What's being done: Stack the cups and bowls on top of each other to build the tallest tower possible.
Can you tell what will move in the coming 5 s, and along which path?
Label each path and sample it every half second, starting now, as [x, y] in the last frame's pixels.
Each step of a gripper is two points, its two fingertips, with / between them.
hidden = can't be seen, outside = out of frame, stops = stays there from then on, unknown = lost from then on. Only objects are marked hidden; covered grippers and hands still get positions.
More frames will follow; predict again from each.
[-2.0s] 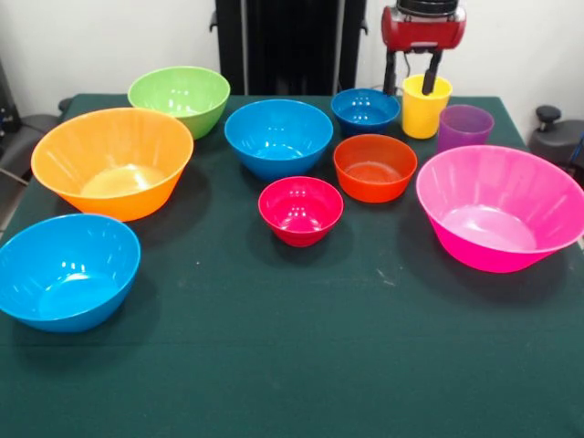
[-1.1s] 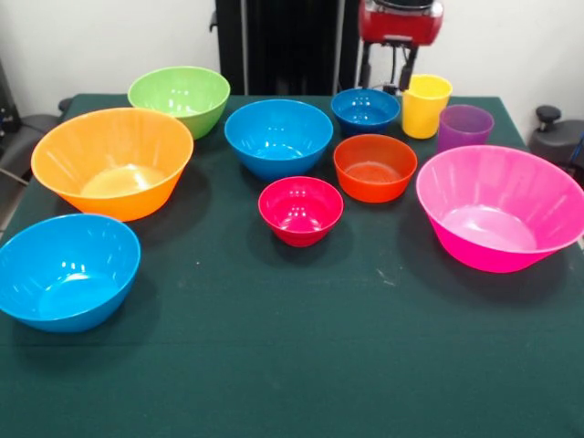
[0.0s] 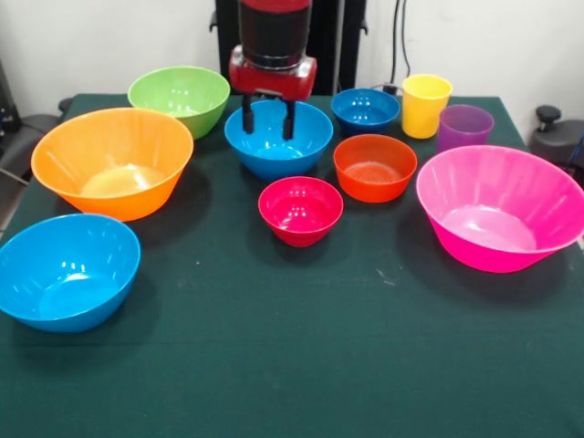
gripper: [284, 140]/[255, 134] [270, 157]/[241, 153] [246, 175]/[215, 171] [218, 189]/[186, 186] [192, 200]/[160, 198] [175, 216]/[142, 217] [172, 233]/[138, 235] [174, 240]/[140, 243] [161, 214]/[126, 217] [125, 174]/[85, 175] [127, 174]/[87, 175]

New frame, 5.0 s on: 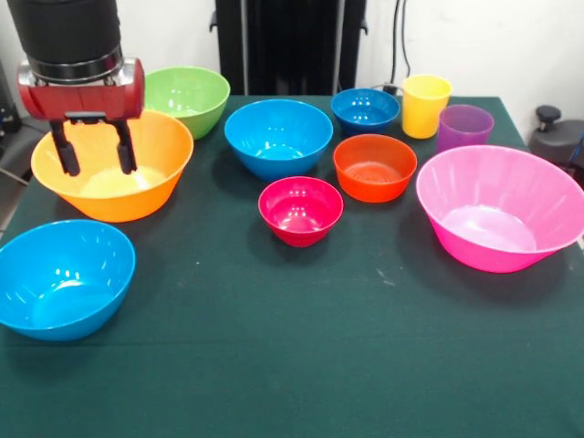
gripper: [127, 174]/[87, 175] [158, 188]/[118, 192] [191, 201]/[152, 211] [200, 222]/[164, 235] [199, 236]/[163, 249] [186, 222]/[150, 234] [160, 200]/[119, 212] [140, 188]/[97, 199] [140, 188]/[98, 198] [146, 192]/[105, 203] [145, 198]/[105, 209]

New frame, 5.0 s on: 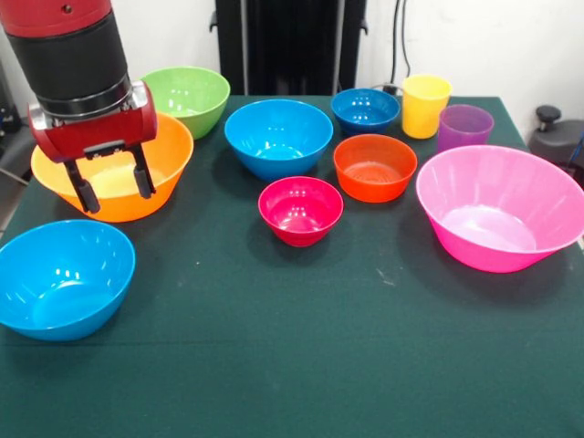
light blue plastic bowl: [58, 280] [58, 280] [58, 280] [58, 280] [58, 280] [58, 280] [58, 280] [64, 279] [88, 273] [96, 272] [96, 272]
gripper: [145, 198]/[105, 209] [153, 209]/[115, 220] [162, 215]/[125, 226] [158, 230]/[120, 241] [155, 240]/[117, 251] [133, 253]/[94, 263] [109, 261]/[70, 269] [127, 254]/[90, 263] [151, 239]/[116, 249] [151, 229]/[115, 238] [147, 225]/[110, 234]

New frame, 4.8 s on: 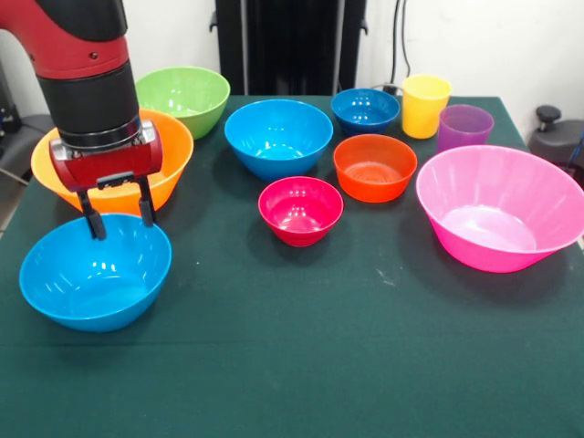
gripper: [148, 226]/[112, 236] [148, 224]/[111, 234] [152, 223]/[115, 233] [165, 224]/[129, 234] [189, 221]/[154, 232] [192, 223]/[158, 235] [196, 228]/[163, 239] [201, 237]/[168, 248] [199, 243]/[166, 254] [192, 247]/[160, 258] [186, 249]/[153, 260]

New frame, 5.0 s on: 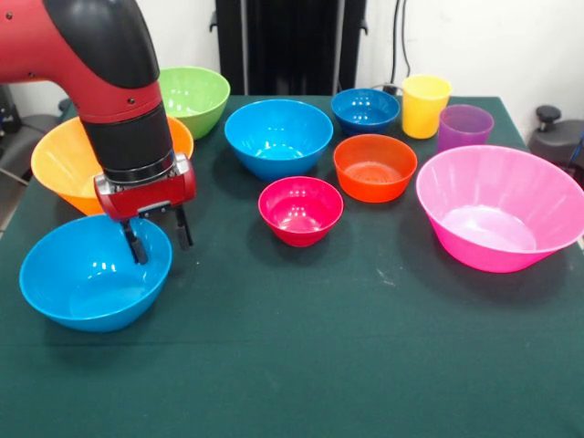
light blue plastic bowl: [96, 272] [96, 272] [93, 272] [87, 271] [78, 266] [70, 222] [91, 190] [113, 156] [140, 114] [165, 73] [180, 38]
gripper: [186, 249]/[153, 260] [184, 249]/[151, 259] [175, 251]/[158, 257] [161, 251]/[157, 252] [147, 242]/[146, 242] [142, 203]/[142, 203] [162, 172]/[162, 172] [189, 136]/[189, 136] [213, 97]/[213, 97] [236, 59]/[236, 59] [249, 30]/[249, 30]

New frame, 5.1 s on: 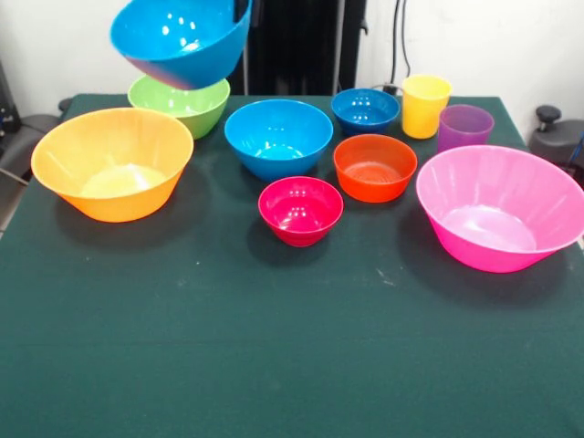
light blue plastic bowl: [182, 31] [196, 35] [233, 67] [242, 78] [243, 90] [245, 98] [250, 97] [257, 95] [273, 88] [272, 90] [263, 98]
gripper: [251, 24]/[251, 24] [262, 30]/[262, 30] [297, 63]/[297, 63] [307, 76]/[307, 76] [298, 88]/[298, 88] [300, 98]/[300, 98] [304, 96]/[304, 96] [312, 94]/[312, 94] [325, 87]/[325, 87] [324, 89]/[324, 89] [313, 100]/[313, 100]

